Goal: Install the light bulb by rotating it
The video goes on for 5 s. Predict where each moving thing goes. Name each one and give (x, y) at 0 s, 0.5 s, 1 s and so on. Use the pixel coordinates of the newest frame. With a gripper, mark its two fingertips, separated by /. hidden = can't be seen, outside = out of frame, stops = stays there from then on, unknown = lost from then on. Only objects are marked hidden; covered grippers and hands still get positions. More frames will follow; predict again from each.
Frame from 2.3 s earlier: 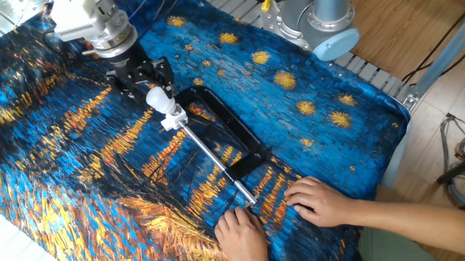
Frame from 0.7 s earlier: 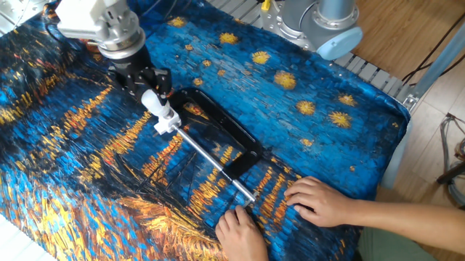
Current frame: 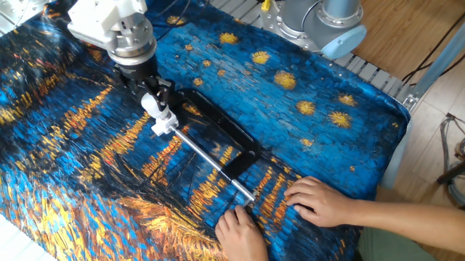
gripper: (154, 105)/(153, 105) (154, 106)/(153, 105) (157, 105)/(155, 105) (154, 104)/(153, 103) (166, 107)/(151, 98) (169, 100)/(151, 90) (170, 99)/(152, 90) (169, 99)/(151, 90) (168, 98)/(150, 90) (166, 100)/(150, 92) (165, 101)/(149, 93)

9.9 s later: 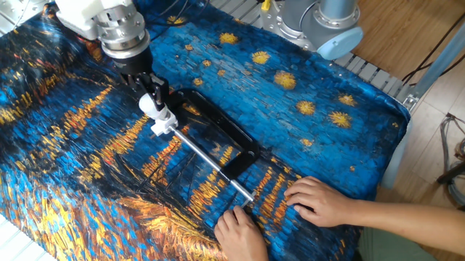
gripper: (157, 106)/(149, 102) (157, 109)/(149, 104) (159, 106)/(152, 100) (162, 102)/(155, 97) (164, 106)/(157, 100) (164, 109)/(158, 103) (163, 107)/(157, 102) (162, 104)/(155, 99) (165, 107)/(159, 101) (167, 108)/(158, 101) (173, 108)/(156, 95)

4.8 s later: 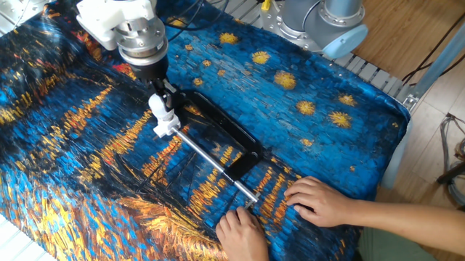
gripper: (171, 109)/(157, 98) (175, 105)/(156, 93) (175, 99)/(153, 90) (175, 101)/(151, 95) (172, 103)/(149, 99) (172, 103)/(151, 100) (172, 104)/(153, 101) (170, 105)/(152, 101) (167, 109)/(153, 104) stops

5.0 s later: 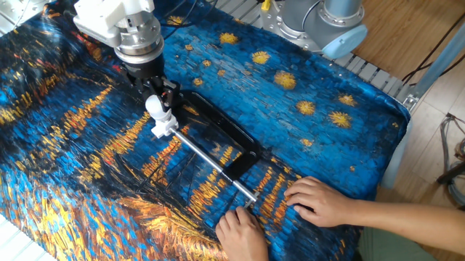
gripper: (165, 109)/(152, 102) (164, 106)/(152, 99) (165, 103)/(155, 97) (168, 101)/(158, 95) (169, 100)/(159, 93) (168, 101)/(159, 94) (167, 104)/(158, 98) (166, 105)/(155, 99) (164, 108)/(151, 100) (163, 106)/(145, 94) (168, 105)/(147, 94)

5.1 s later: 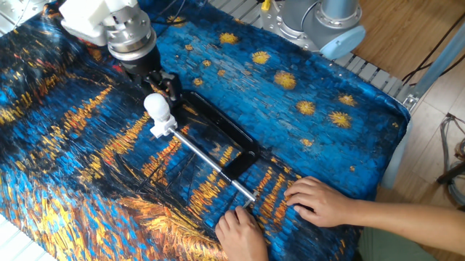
gripper: (174, 103)/(151, 95) (175, 97)/(147, 96) (174, 92)/(143, 97) (174, 90)/(141, 99) (172, 93)/(141, 104) (171, 94)/(142, 105) (174, 95)/(146, 107) (174, 94)/(146, 106) (175, 95)/(148, 108) (176, 96)/(151, 108) (175, 97)/(152, 108)

